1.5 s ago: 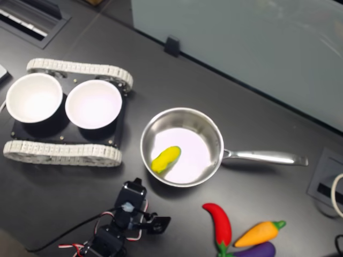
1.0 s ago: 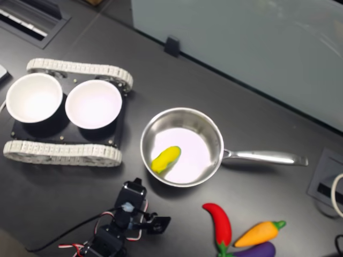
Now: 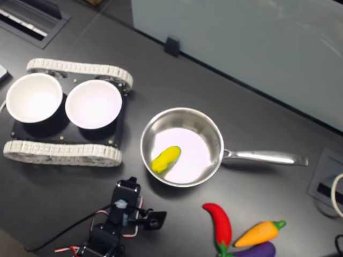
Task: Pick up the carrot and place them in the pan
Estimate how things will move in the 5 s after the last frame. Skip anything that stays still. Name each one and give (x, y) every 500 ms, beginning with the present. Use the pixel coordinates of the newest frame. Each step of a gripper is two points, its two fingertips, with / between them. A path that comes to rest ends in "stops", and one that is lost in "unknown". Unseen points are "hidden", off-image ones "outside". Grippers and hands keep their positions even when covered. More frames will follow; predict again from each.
robot's right gripper: (136, 175)/(136, 176) (135, 177)/(134, 178) (134, 181)/(134, 182) (150, 185)/(149, 186) (165, 181)/(164, 182) (197, 188)/(196, 188) (226, 195)/(225, 196) (245, 202)/(243, 203) (249, 212)/(248, 213) (266, 220)/(251, 223) (282, 214)/(250, 225)

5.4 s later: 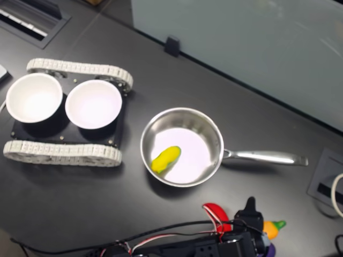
robot's right gripper: (288, 207)/(248, 226) (293, 210)/(249, 234) (292, 220)/(248, 243) (290, 223)/(246, 246) (291, 223)/(248, 245) (290, 220)/(250, 242) (290, 221)/(252, 242) (284, 222)/(248, 241) (276, 227)/(245, 244) (271, 236)/(250, 247) (264, 243)/(251, 250)

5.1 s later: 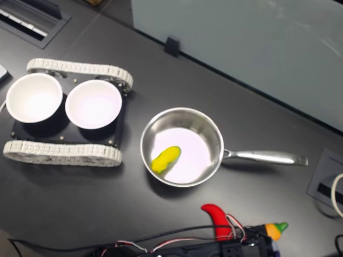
orange toy carrot: (263, 236) (265, 238) (259, 240) (270, 231) (272, 215) (260, 185) (238, 154) (208, 133) (191, 134) (183, 136) (178, 141)
robot's right gripper: (260, 245)/(252, 249) (255, 244)/(251, 245) (246, 237)/(242, 238) (258, 225)/(254, 226) (264, 204)/(261, 205) (259, 176)/(255, 177) (235, 139)/(232, 141) (203, 118)/(200, 120) (190, 123)/(187, 125) (182, 132)/(180, 134) (177, 134)/(173, 138)

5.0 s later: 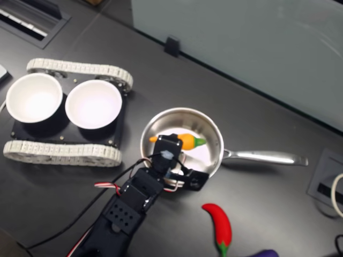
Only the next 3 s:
orange toy carrot: (178, 141) (173, 135) (169, 139) stops
robot's right gripper: (177, 134)/(173, 138) (195, 116)/(173, 140) (178, 115)/(166, 130) (153, 138)/(153, 139) (146, 155)/(145, 155) (144, 165)/(143, 166) (142, 175)/(141, 176)

